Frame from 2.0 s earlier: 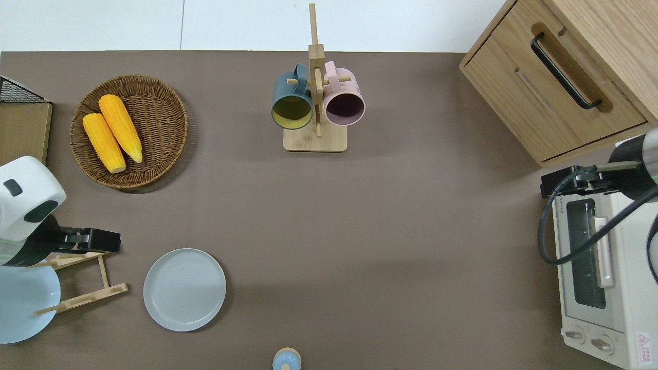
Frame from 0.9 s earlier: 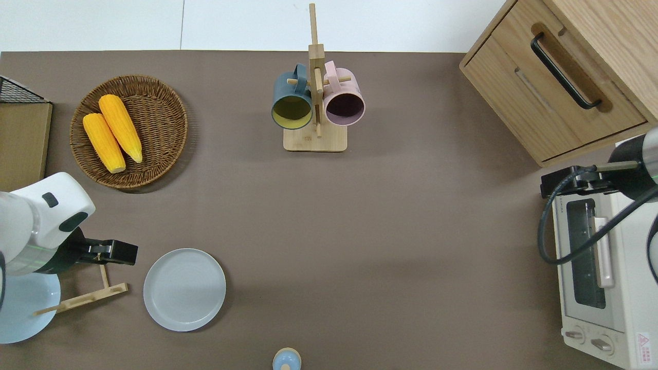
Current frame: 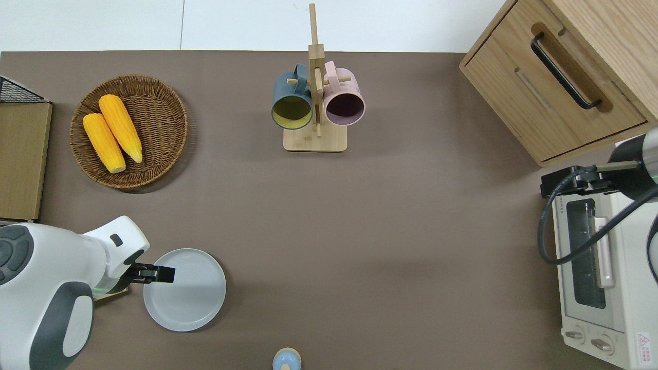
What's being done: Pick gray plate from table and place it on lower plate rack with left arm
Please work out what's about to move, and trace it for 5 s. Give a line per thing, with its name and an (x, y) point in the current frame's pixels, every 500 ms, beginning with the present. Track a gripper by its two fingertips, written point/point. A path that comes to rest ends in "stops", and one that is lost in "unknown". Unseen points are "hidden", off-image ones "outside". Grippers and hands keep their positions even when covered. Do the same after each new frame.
gray plate: (185, 290) (185, 290) (185, 290) (185, 290) (185, 290) (185, 290) (185, 290) (190, 282) (197, 274) stops
robot's left gripper: (168, 277)/(125, 275) (173, 279)/(132, 275) (184, 273)/(145, 267) (185, 270)/(148, 261) (182, 264)/(147, 252) (180, 261)/(146, 248) (184, 261)/(151, 249) (177, 258)/(160, 251) (171, 255)/(167, 254) stops

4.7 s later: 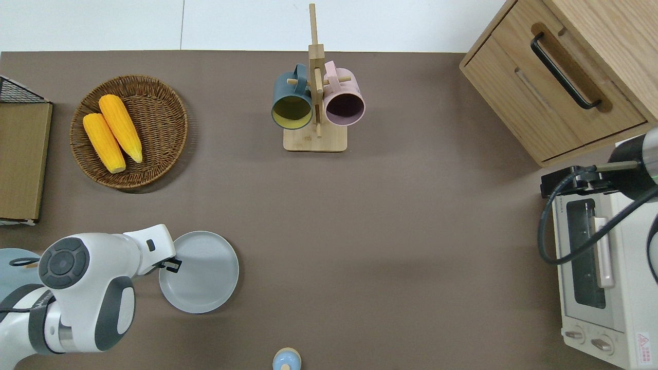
gray plate: (198, 272) (192, 272) (185, 276) (177, 280) (153, 282) (123, 291) (93, 300) (64, 308) (61, 302) (58, 296) (56, 291)
robot's left gripper: (169, 256)/(169, 255) (159, 259)/(159, 259) (147, 263)/(147, 263) (140, 267)/(140, 267) (114, 270)/(114, 270) (72, 279)/(71, 279) (43, 290)/(42, 290) (2, 300)/(1, 300) outside outside (5, 292)/(4, 292)

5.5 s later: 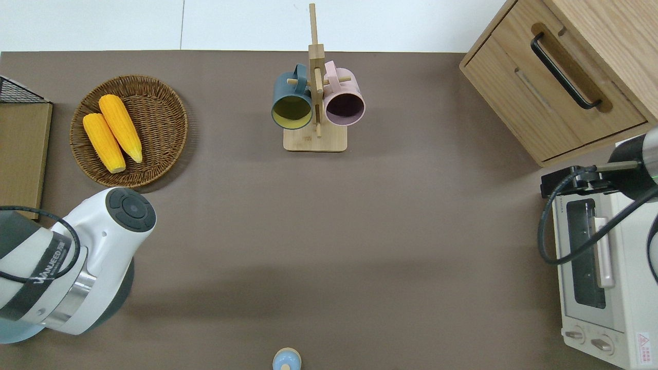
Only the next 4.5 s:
robot's left gripper: (15, 291)/(14, 291) (20, 291)/(19, 291) (37, 288)/(36, 288) (46, 286)/(29, 290) (70, 279)/(18, 290) (80, 268)/(23, 283) (122, 254)/(63, 273) (152, 242)/(91, 252) (157, 215)/(99, 215) (143, 208)/(87, 211)

